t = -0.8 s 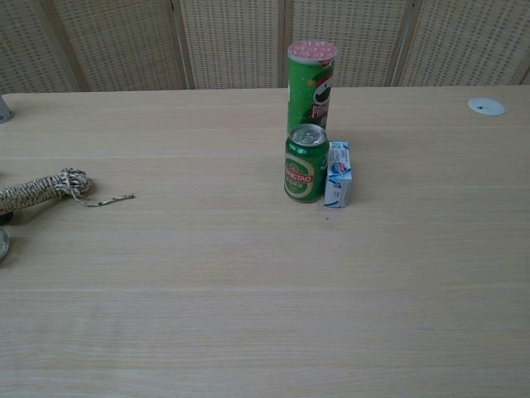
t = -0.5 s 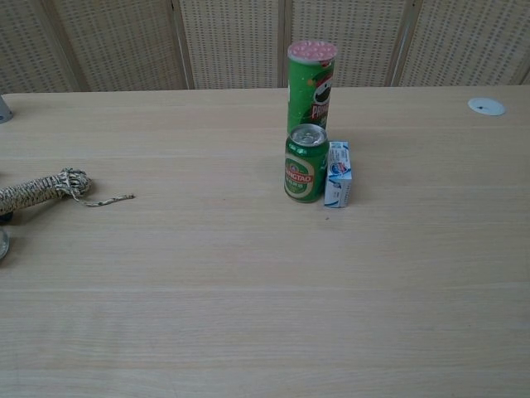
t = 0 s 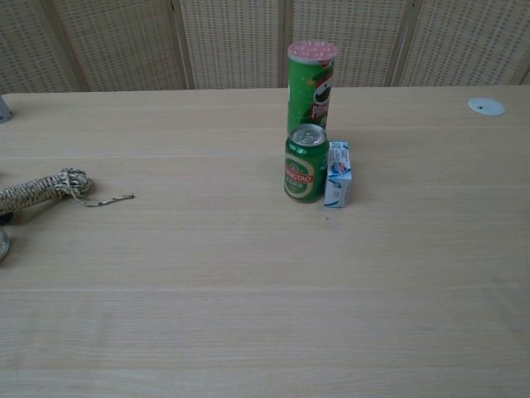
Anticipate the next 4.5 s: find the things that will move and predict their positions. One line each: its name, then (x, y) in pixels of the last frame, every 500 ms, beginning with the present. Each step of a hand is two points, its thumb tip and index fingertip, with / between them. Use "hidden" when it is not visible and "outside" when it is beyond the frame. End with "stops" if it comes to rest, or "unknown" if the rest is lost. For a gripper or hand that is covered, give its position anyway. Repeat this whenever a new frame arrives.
green Tsingtao beer can: (306, 163) (306, 163) (306, 163) (306, 163) (306, 163) (306, 163) (306, 163) (302, 170) (300, 170) (301, 150)
small blue and white carton: (338, 174) (338, 174) (338, 174) (338, 174) (338, 174) (338, 174) (338, 174) (338, 173) (337, 179) (337, 192)
five-fingered robot hand: outside outside (379, 188)/(381, 119) (331, 171)/(342, 110) (307, 165)/(328, 104) (301, 165)/(331, 104) (291, 180)/(321, 117) (287, 173)/(310, 128) (287, 169)/(306, 131) (288, 149)/(306, 109)

